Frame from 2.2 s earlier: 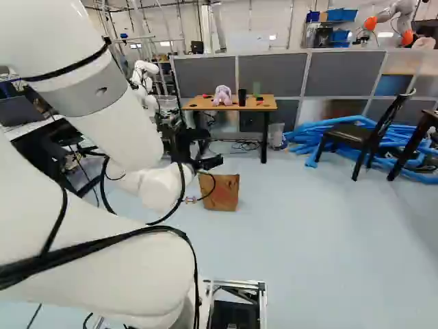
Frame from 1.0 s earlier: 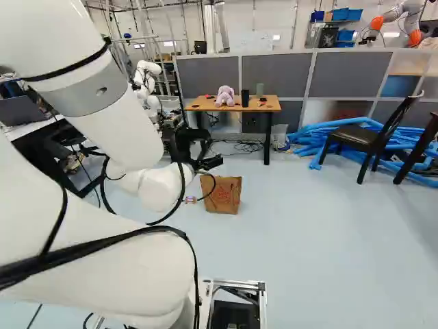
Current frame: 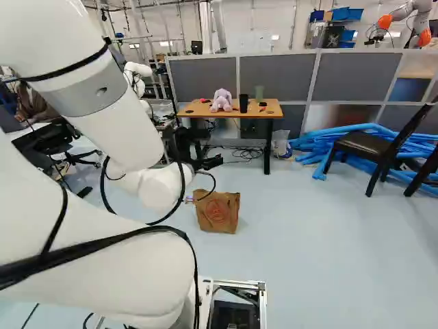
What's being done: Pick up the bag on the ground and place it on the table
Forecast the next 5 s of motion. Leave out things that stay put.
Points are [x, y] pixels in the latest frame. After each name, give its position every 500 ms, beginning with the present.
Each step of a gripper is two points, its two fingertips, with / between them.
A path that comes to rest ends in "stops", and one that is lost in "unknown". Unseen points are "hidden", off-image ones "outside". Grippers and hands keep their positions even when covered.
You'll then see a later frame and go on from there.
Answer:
brown paper bag: [217, 212] [214, 223] [211, 235] [210, 244] stops
robot gripper: [176, 134]/[206, 136] [176, 134]/[206, 136] [176, 134]/[206, 136] [176, 134]/[206, 136] [176, 131]/[207, 134] [178, 131]/[207, 133] [179, 132]/[208, 134] [182, 152]/[211, 151] [186, 183]/[214, 181] [187, 192]/[215, 191] [187, 198]/[216, 196]

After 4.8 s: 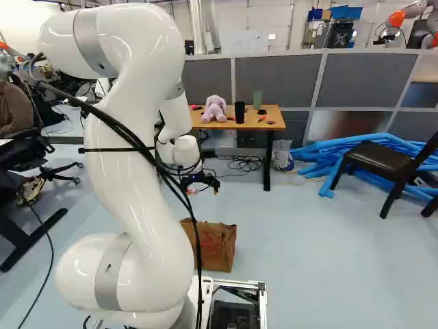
robot gripper: [187, 196]/[216, 194] [188, 202]/[216, 198] [190, 207]/[217, 201] [191, 213]/[216, 202] [194, 220]/[215, 204] [197, 225]/[213, 207] [200, 230]/[211, 210] [203, 234]/[210, 213] [204, 239]/[211, 217] [205, 243]/[211, 221] [206, 246]/[211, 225]

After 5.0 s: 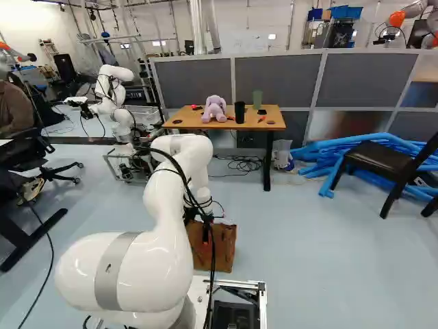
brown paper bag: [209, 245] [210, 245] [210, 243] [210, 240] [209, 236] [209, 233] [208, 230] [208, 226] [207, 222] [205, 218] [205, 213]
robot gripper: [206, 246]/[211, 225] [207, 241]/[210, 230] [208, 237]/[209, 233] [208, 235]/[209, 232] [207, 231]/[209, 228] [207, 228]/[208, 225] [206, 224]/[208, 221] [205, 220]/[207, 218] [205, 217]/[206, 215] [203, 212]/[205, 210] [203, 208]/[204, 206]

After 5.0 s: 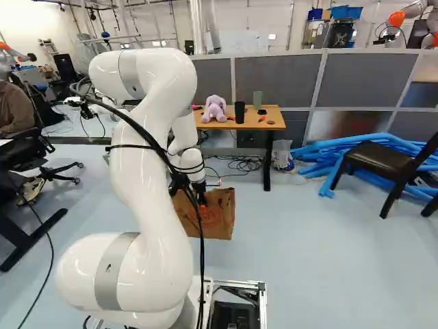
brown paper bag: [205, 213] [204, 208] [203, 203] [203, 199] [202, 193] [201, 185] [202, 175] [202, 172] [200, 172] [198, 173] [196, 172]
robot gripper: [203, 208]/[204, 206] [202, 203]/[203, 201] [201, 199]/[202, 197] [200, 194]/[201, 192] [198, 189]/[200, 187] [198, 182]/[200, 180] [199, 173]/[201, 171] [200, 168]/[201, 166] [198, 168]/[200, 166] [196, 169]/[198, 166] [195, 167]/[197, 165]

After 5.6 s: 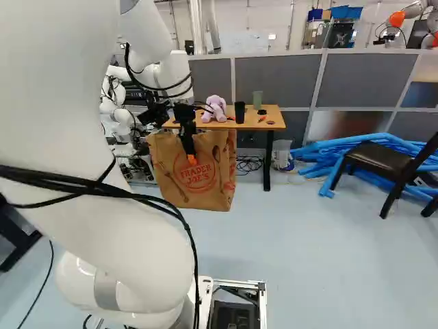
brown paper bag: [194, 170] [192, 165] [189, 159] [187, 149] [188, 134] [187, 121] [185, 109] [184, 102] stops
robot gripper: [193, 164]/[195, 162] [190, 159]/[192, 157] [186, 153]/[188, 151] [184, 143]/[186, 141] [185, 130]/[187, 127] [185, 117]/[187, 114] [184, 105]/[186, 103] [183, 99]/[185, 97] stops

